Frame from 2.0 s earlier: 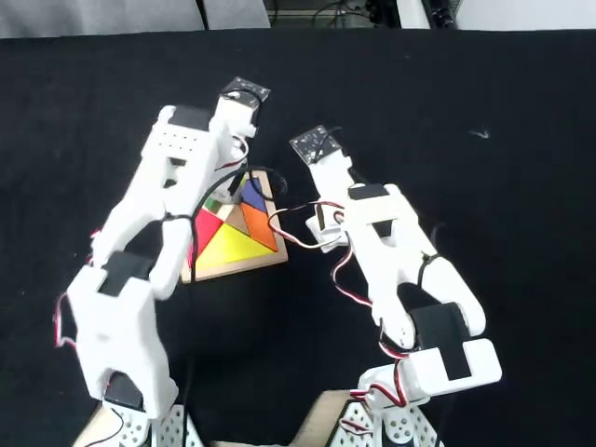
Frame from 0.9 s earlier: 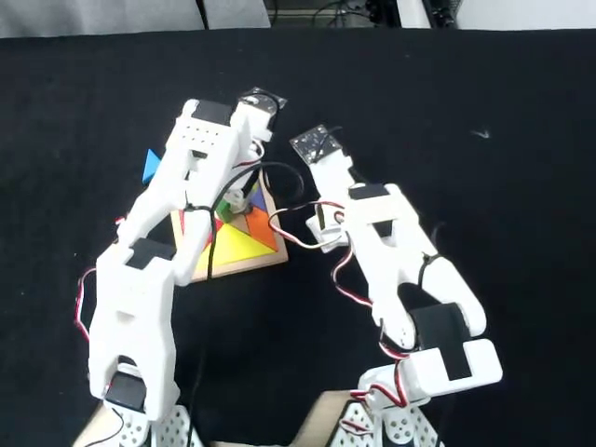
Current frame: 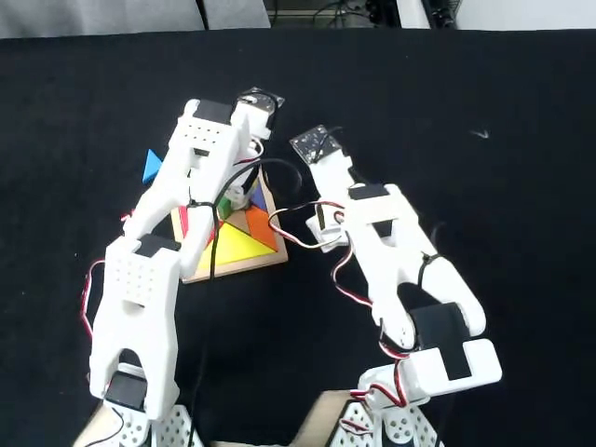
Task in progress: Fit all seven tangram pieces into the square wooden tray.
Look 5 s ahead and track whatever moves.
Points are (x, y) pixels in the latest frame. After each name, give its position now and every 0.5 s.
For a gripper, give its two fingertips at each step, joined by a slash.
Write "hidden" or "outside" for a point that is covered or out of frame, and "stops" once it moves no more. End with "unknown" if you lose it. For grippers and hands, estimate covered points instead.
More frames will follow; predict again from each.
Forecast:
left gripper: (236, 210)/(242, 209) (236, 212)/(244, 210) (242, 213)/(250, 212) (230, 186)/(238, 184) (216, 188)/(225, 185) (195, 174)/(204, 170) (173, 147)/(187, 144) (170, 157)/(196, 154) (166, 167)/(205, 164) (155, 170)/(196, 166) (143, 169)/(184, 165)

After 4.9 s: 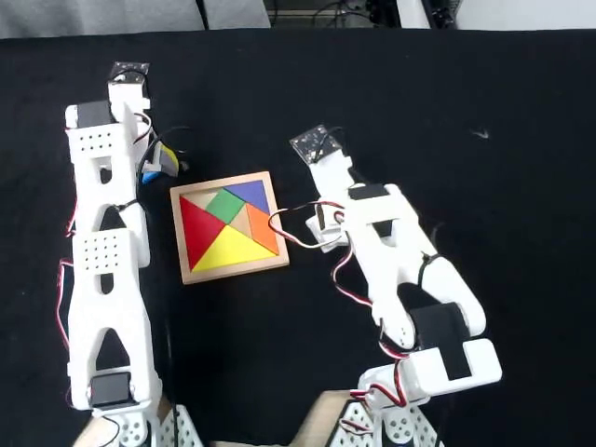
left gripper: (144, 170)/(185, 167) (139, 163)/(179, 157) (150, 165)/(193, 159) (147, 169)/(186, 164) (142, 171)/(177, 167) (142, 171)/(164, 168) (149, 154)/(162, 156) (179, 169)/(190, 176) (197, 191)/(207, 201) stops

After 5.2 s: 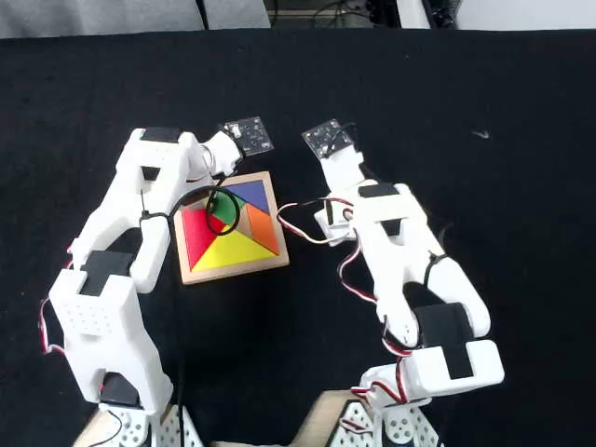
small blue triangle: hidden (202, 197) (201, 197) (201, 197) (201, 196) (218, 200) (236, 204) (236, 204) (229, 204) stops
green square piece: (224, 206) (224, 206) (224, 206) (224, 206) (223, 206) (240, 212) (257, 218) (257, 218) (250, 218) stops
square wooden tray: (229, 226) (229, 226) (229, 226) (228, 227) (225, 227) (241, 233) (256, 239) (256, 239) (248, 239) stops
large red triangle: (199, 230) (199, 230) (199, 230) (198, 230) (197, 229) (212, 233) (227, 237) (227, 237) (220, 237) stops
large yellow triangle: (231, 250) (231, 250) (231, 250) (229, 251) (226, 251) (241, 257) (255, 264) (255, 264) (247, 264) stops
purple triangle: (251, 193) (251, 193) (251, 193) (251, 194) (251, 197) (269, 203) (286, 210) (286, 210) (280, 211) stops
orange parallelogram: (262, 229) (262, 229) (262, 229) (261, 230) (259, 232) (275, 240) (291, 248) (291, 248) (282, 249) stops
small tan triangle: (241, 222) (241, 222) (241, 222) (241, 222) (239, 223) (255, 230) (271, 237) (271, 237) (264, 238) stops
left gripper: (193, 192)/(203, 202) (179, 190)/(190, 198) (150, 201)/(159, 204) (142, 211)/(149, 212) (146, 221)/(153, 222) (151, 226)/(151, 228) (156, 231)/(149, 234) (127, 233)/(133, 233) (121, 237)/(128, 237) (56, 151)/(63, 152) (47, 194)/(55, 197)
right gripper: (327, 225)/(333, 223) (323, 227)/(330, 224) (313, 230)/(320, 228) (299, 238)/(305, 235) (281, 249)/(288, 245) (298, 240)/(305, 237) (316, 231)/(322, 228) (310, 237)/(317, 234) (314, 222)/(320, 219) (381, 161)/(389, 159) (428, 222)/(438, 220)

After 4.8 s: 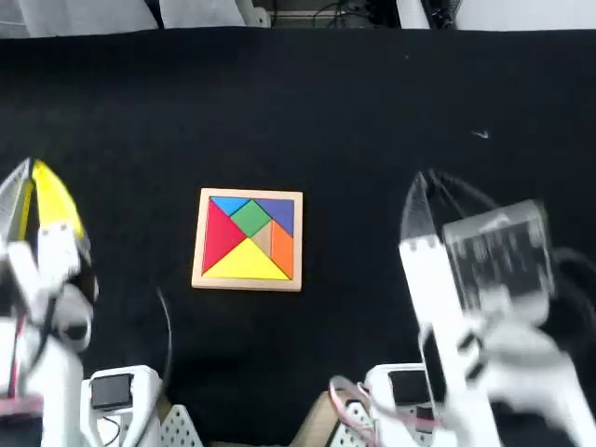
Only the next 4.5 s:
left gripper: (29, 157)/(36, 160) (75, 250)/(83, 253) (70, 245)/(78, 249) (93, 260)/(101, 263) (116, 275)/(124, 277) (140, 291)/(147, 291) stops
right gripper: (420, 171)/(430, 170) (440, 298)/(451, 295) (426, 286)/(437, 284) (409, 274)/(419, 273) (392, 263)/(401, 261) (374, 251)/(383, 250) (370, 269)/(378, 267) (366, 286)/(373, 284) (364, 292)/(372, 291) (364, 292)/(372, 291)

